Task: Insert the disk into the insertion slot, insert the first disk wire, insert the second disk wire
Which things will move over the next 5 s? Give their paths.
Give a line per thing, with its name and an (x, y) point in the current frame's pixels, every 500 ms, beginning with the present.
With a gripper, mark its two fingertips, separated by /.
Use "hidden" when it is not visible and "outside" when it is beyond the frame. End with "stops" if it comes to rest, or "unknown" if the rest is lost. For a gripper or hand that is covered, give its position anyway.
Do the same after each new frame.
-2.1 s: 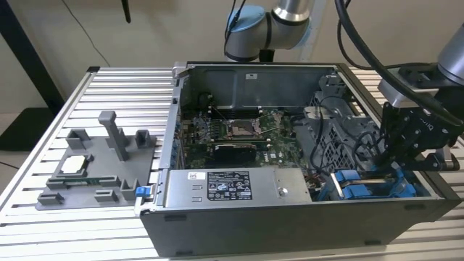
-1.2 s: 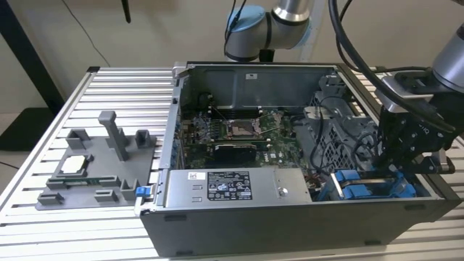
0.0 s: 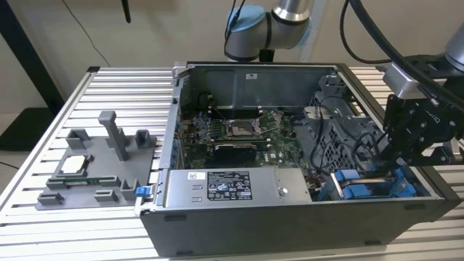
gripper: (378, 139)/(408, 183) (380, 136)/(410, 180) (380, 135)/(411, 179) (381, 134)/(412, 178) (381, 134)/(412, 178) (381, 133)/(412, 178) (381, 133)/(413, 177) (381, 132)/(412, 176) (381, 130)/(412, 173) stops

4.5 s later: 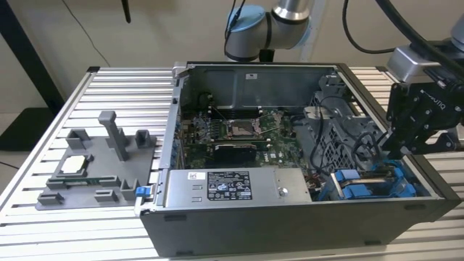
gripper: (381, 129)/(412, 172) (382, 128)/(412, 171) (385, 123)/(417, 165) (387, 117)/(420, 159) (393, 116)/(425, 158) (394, 116)/(426, 157) (393, 117)/(425, 158) (393, 118)/(424, 159) (392, 117)/(423, 159) (392, 117)/(422, 159) (400, 141)/(400, 141)

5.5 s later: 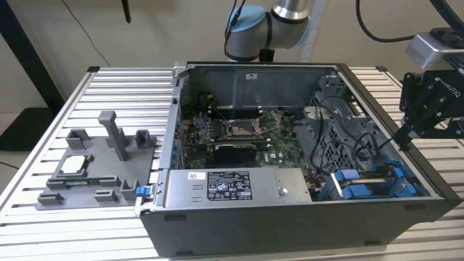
gripper: (400, 141)/(400, 141) (400, 141)/(400, 141) (402, 140)/(402, 140) (404, 142)/(404, 142) (408, 146)/(408, 146) (407, 147)/(407, 147) (398, 120)/(428, 164) (399, 120)/(429, 165) (402, 122)/(432, 167) (404, 123)/(434, 169) (403, 122)/(430, 167)

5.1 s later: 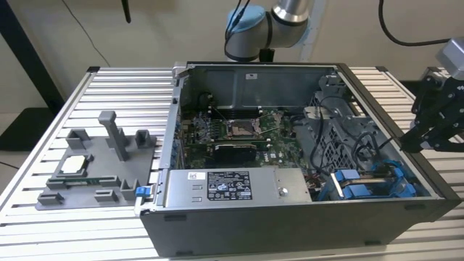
black disk cable: (377, 148) (377, 148) (377, 148) (377, 148) (377, 148) (376, 148) (376, 147) (375, 146) (373, 145) (369, 144) (366, 142)
gripper: (403, 121)/(429, 167) (402, 119)/(426, 165) (403, 120)/(426, 166) (403, 121)/(426, 167) (403, 121)/(426, 167) (408, 147)/(408, 147) (408, 147)/(408, 147) (407, 145)/(407, 145) (401, 142)/(401, 142) (393, 139)/(393, 139) (384, 137)/(384, 137)

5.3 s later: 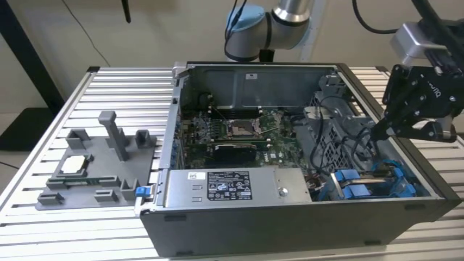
gripper: (378, 136)/(378, 136) (366, 136)/(366, 136) (366, 139)/(366, 139) (368, 144)/(368, 144) (369, 145)/(369, 145) (369, 145)/(369, 145) (369, 145)/(369, 145) stops

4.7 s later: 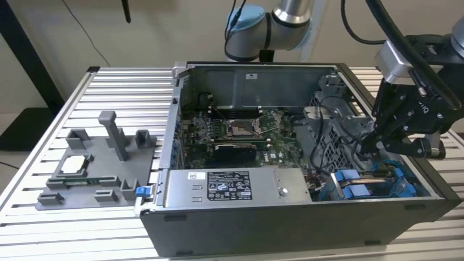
gripper: (368, 148)/(368, 148) (367, 149)/(367, 149) (368, 152)/(368, 152) (368, 156)/(368, 156) (368, 160)/(368, 160) (368, 162)/(368, 162) (368, 162)/(368, 162) (368, 163)/(368, 163) stops

